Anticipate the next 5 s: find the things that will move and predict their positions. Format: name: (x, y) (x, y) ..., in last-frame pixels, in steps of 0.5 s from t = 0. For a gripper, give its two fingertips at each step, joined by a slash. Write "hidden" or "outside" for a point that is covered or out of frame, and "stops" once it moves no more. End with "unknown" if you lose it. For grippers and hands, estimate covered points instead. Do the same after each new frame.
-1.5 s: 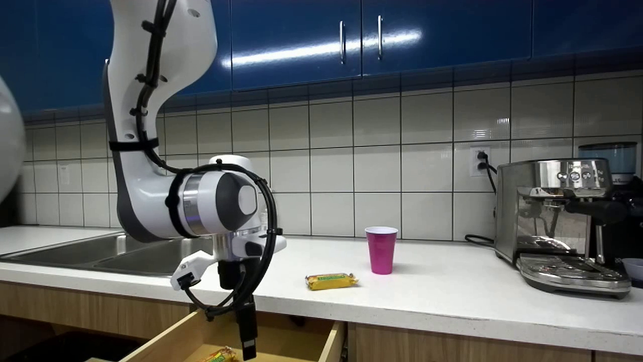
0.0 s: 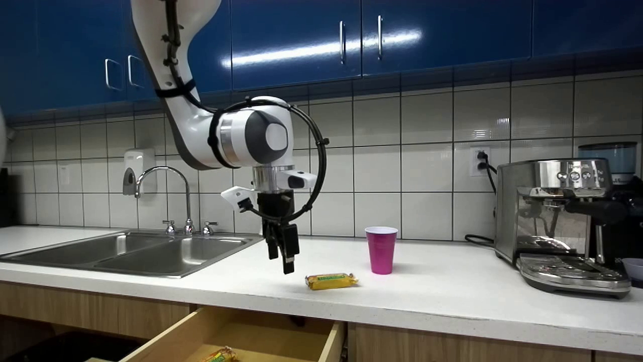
yellow wrapped snack bar: (332, 282) (332, 282) (332, 282) (332, 282) (332, 282) (331, 281) (326, 280) (322, 279) (316, 279) (308, 282) (298, 287)
gripper: (290, 272)/(273, 260) (307, 267)/(290, 256) (322, 272)/(305, 262) (331, 277)/(315, 268) (334, 282)/(319, 272) (334, 284)/(321, 276) (331, 286)/(325, 282) (328, 285)/(321, 281) (315, 282)/(309, 278) (306, 286)/(299, 282) (301, 292)/(291, 289)

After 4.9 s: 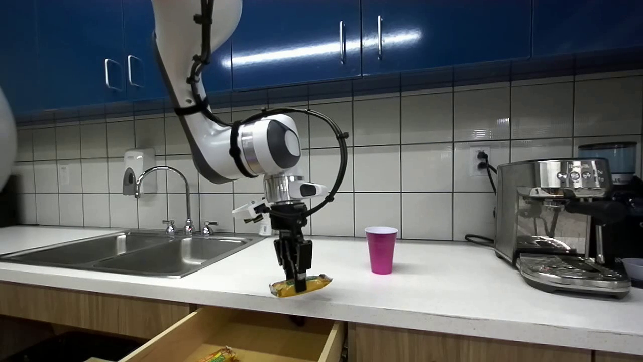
yellow wrapped snack bar: (300, 286) (284, 296) (269, 306) (260, 316) (257, 322) (257, 331) (257, 343) (257, 356) hidden hidden hidden
gripper: (302, 291)/(293, 288) (284, 302)/(274, 299) (271, 311)/(261, 308) (262, 321)/(251, 318) (259, 328)/(249, 324) (257, 338)/(248, 333) (256, 352)/(247, 345) (255, 357)/(247, 349) (260, 352)/(243, 337) (263, 340)/(246, 326) (266, 313)/(248, 301)

